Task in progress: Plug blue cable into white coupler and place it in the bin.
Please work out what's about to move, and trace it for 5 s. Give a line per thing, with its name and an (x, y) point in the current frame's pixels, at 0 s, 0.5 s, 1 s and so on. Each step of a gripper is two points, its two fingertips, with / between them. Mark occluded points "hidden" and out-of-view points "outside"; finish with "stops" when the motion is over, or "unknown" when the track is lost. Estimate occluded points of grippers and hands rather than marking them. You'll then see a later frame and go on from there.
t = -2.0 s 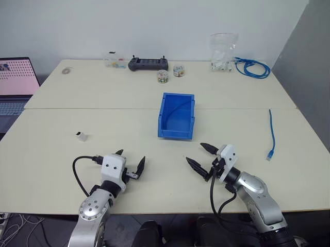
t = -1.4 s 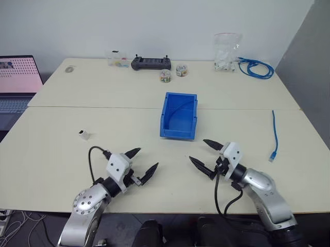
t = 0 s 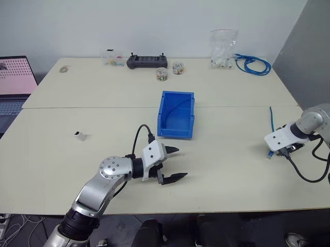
short blue ethernet cable: (273, 135) (267, 139) (209, 154) (180, 158) (180, 158) (180, 158) (182, 158) (201, 154) (221, 121) (223, 117) (226, 116)
left gripper: (179, 150)/(188, 173) (170, 151)/(177, 174) (147, 154)/(154, 177) (134, 156)/(142, 178) (137, 147)/(146, 167) (148, 150)/(155, 168) (156, 158)/(157, 167) (171, 161)/(171, 166) (184, 140)/(184, 145) (186, 139)/(186, 143) (188, 139)/(189, 142)
right gripper: (267, 141)/(278, 155) (254, 149)/(256, 153) (187, 160)/(187, 164) (158, 157)/(158, 164) (168, 147)/(166, 168) (189, 151)/(184, 172) (193, 154)/(188, 175) (196, 162)/(192, 184) (194, 144)/(188, 161) (188, 132)/(181, 144) (186, 132)/(185, 135)

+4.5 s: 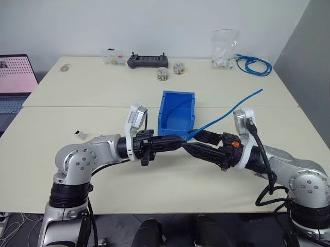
short blue ethernet cable: (223, 117) (226, 116) (227, 116) (225, 117) (225, 115) (225, 114) (225, 112) (224, 112) (224, 113) (226, 117) (231, 126)
white coupler: (81, 135) (81, 135) (81, 135) (81, 135) (81, 135) hidden hidden hidden hidden (103, 137) (155, 158)
left gripper: (186, 139)/(186, 143) (188, 139)/(189, 142) (187, 136)/(189, 142) (171, 140)/(173, 152) (97, 135)/(120, 134) (83, 138)/(106, 134) (75, 137)/(97, 132) (77, 137)/(94, 131) (81, 136)/(88, 133) (100, 139)/(108, 138) (156, 156)/(159, 164)
right gripper: (188, 132)/(181, 144) (186, 132)/(185, 135) (185, 132)/(184, 135) (185, 132)/(184, 135) (185, 131)/(184, 134) (186, 130)/(185, 133) (186, 129)/(185, 131) (186, 129)/(185, 132) (186, 130)/(185, 133) (188, 134)/(186, 136) (191, 148)/(189, 151)

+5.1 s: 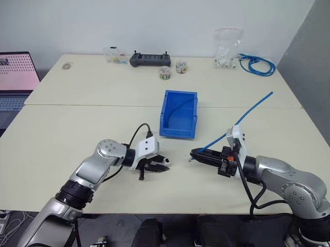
short blue ethernet cable: (233, 128) (219, 128) (199, 130) (196, 132) (197, 132) (198, 132) (196, 131) (193, 130) (188, 130) (186, 129) (198, 109)
white coupler: (166, 162) (168, 168) (169, 169) (169, 170) (169, 170) (168, 169) (168, 169) (167, 170) (167, 171) (167, 170) (169, 151)
left gripper: (168, 159)/(170, 169) (169, 164)/(171, 175) (170, 166)/(172, 176) (169, 166)/(171, 176) (169, 166)/(171, 176) (169, 166)/(171, 176) (168, 166)/(171, 176) (168, 166)/(170, 177) (167, 166)/(170, 177) (167, 165)/(169, 176) (162, 147)/(167, 161)
right gripper: (192, 150)/(190, 154) (181, 154)/(179, 158) (167, 158)/(166, 163) (167, 161)/(166, 166) (167, 160)/(167, 165) (168, 160)/(167, 165) (167, 160)/(167, 165) (166, 162)/(166, 167) (165, 164)/(166, 169) (165, 163)/(166, 168) (168, 142)/(168, 146)

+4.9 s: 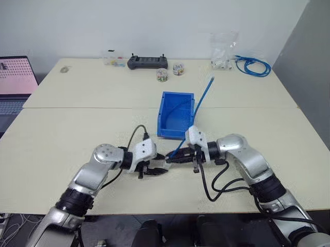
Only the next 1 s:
short blue ethernet cable: (192, 122) (223, 58) (202, 87)
white coupler: (167, 165) (176, 99) (178, 122)
left gripper: (166, 158)/(169, 171) (147, 102)/(161, 123) (141, 99)/(158, 115)
right gripper: (166, 155)/(166, 161) (179, 86)/(177, 90) (202, 90)/(196, 99)

